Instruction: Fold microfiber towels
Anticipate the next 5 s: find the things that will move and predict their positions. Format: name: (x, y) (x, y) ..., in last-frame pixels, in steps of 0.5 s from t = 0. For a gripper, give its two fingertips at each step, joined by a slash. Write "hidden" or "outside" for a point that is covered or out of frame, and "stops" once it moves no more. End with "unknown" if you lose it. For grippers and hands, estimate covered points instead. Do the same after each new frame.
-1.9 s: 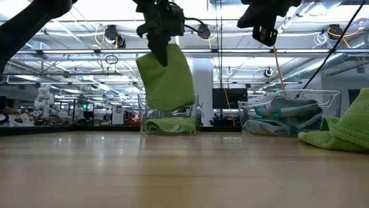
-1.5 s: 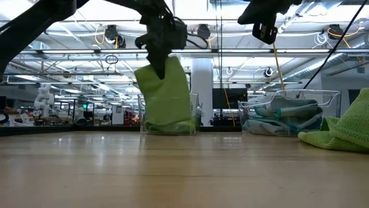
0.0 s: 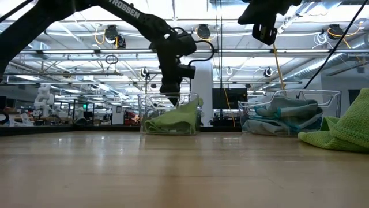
green towel with white tag: (353, 127) (353, 127) (353, 127) (353, 127) (353, 127) (353, 127) (353, 127) (353, 127) (353, 128) (352, 129) (347, 117)
robot's left gripper: (180, 98)/(178, 105) (195, 91)/(196, 92) (193, 118)/(193, 118) (192, 88)/(192, 89) (181, 53)/(181, 53) (184, 20)/(184, 20) outside outside outside outside outside
robot's right gripper: (239, 22)/(239, 22) (240, 22)/(240, 22) (239, 23)/(239, 23) (239, 23)/(239, 23) (246, 27)/(246, 29) (297, 22)/(301, 31) (327, 55)/(331, 67) (341, 120)/(332, 124) (336, 132)/(325, 133) (327, 136)/(319, 136) (316, 119)/(316, 119)

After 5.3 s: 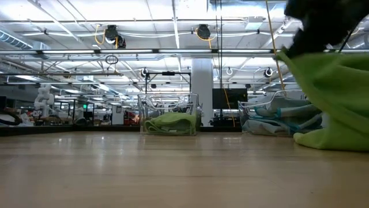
green towel with white tag: (341, 101) (269, 96) (263, 80) (238, 73) (234, 71) (228, 68) (225, 68) (222, 67) (215, 68) (188, 57) (150, 15)
robot's left gripper: outside outside outside (193, 27)/(208, 11) (184, 56)/(201, 44) (184, 61)/(202, 50) (179, 69)/(191, 64) (179, 71)/(188, 68) (173, 64)/(174, 64) outside outside
robot's right gripper: (287, 64)/(287, 64) (234, 13)/(234, 13) outside outside outside outside outside outside outside outside outside

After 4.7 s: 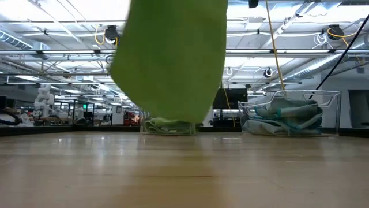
green towel with white tag: (172, 49) (153, 16) (179, 33) (176, 38) (140, 13) (157, 21) (162, 20) (160, 28) (120, 34) (52, 29) (160, 72)
robot's right gripper: outside outside outside outside outside outside outside outside outside outside (240, 10)/(240, 10)

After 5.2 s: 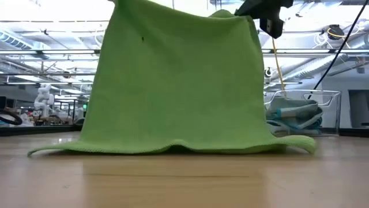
green towel with white tag: (179, 91) (180, 101) (180, 108) (182, 112) (184, 114) (184, 120) (185, 122) (183, 126) (180, 132) (178, 138) (178, 138)
robot's left gripper: outside (102, 44)/(102, 44) (111, 61)/(111, 61) (107, 65)/(107, 65) (98, 77)/(98, 77) (91, 95)/(91, 95) (83, 98)/(83, 98) (78, 99)/(78, 99) (75, 101)/(74, 100) (44, 88)/(29, 62) (93, 50)/(96, 31)
robot's right gripper: (236, 17)/(236, 18) (237, 40)/(237, 41) (230, 67)/(230, 67) (241, 77)/(241, 77) (254, 78)/(254, 78) (261, 89)/(261, 90) (272, 96)/(272, 96) (271, 86)/(271, 87) (276, 81)/(275, 90) (287, 75)/(286, 99) (273, 72)/(277, 95)

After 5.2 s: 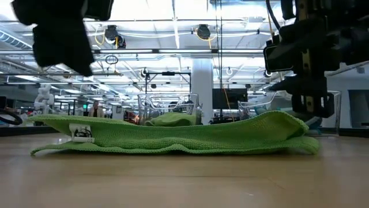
green towel with white tag: (178, 138) (170, 139) (163, 140) (156, 141) (155, 141) (155, 141) (154, 141) (152, 141) (142, 143) (121, 146) (109, 147)
robot's left gripper: (89, 74)/(90, 62) (27, 158)/(23, 150) (84, 59)/(87, 46) (94, 104)/(103, 90) (73, 134)/(91, 119) (86, 132)/(98, 120) (69, 147)/(71, 137) (60, 148)/(60, 148) (46, 141)/(46, 141) (14, 133)/(14, 132) (34, 113)/(34, 113)
robot's right gripper: (266, 65)/(269, 88) (262, 90)/(267, 103) (259, 92)/(262, 102) (277, 85)/(279, 97) (280, 86)/(282, 98) (281, 87)/(283, 99) (277, 90)/(280, 101) (249, 78)/(253, 88) (221, 114)/(221, 114) (208, 137)/(208, 137) (195, 114)/(195, 114)

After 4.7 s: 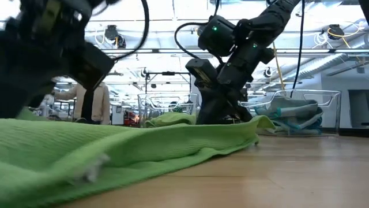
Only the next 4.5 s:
green towel with white tag: (110, 148) (108, 147) (106, 146) (106, 150) (110, 154) (110, 153) (116, 153) (124, 153) (134, 146) (145, 140)
robot's left gripper: outside (57, 116)/(57, 116) (89, 113)/(89, 112) (63, 116)/(64, 115) (51, 120)/(51, 119) (42, 120)/(43, 119) outside outside (14, 74)/(15, 73) (96, 52)/(96, 51)
robot's right gripper: (198, 128)/(198, 128) (197, 82)/(197, 82) (227, 98)/(227, 98) (174, 98)/(174, 98) (235, 143)/(235, 143) (230, 99)/(230, 99) (199, 120)/(201, 122) (192, 143)/(193, 143) (197, 102)/(198, 102) (219, 15)/(214, 38)

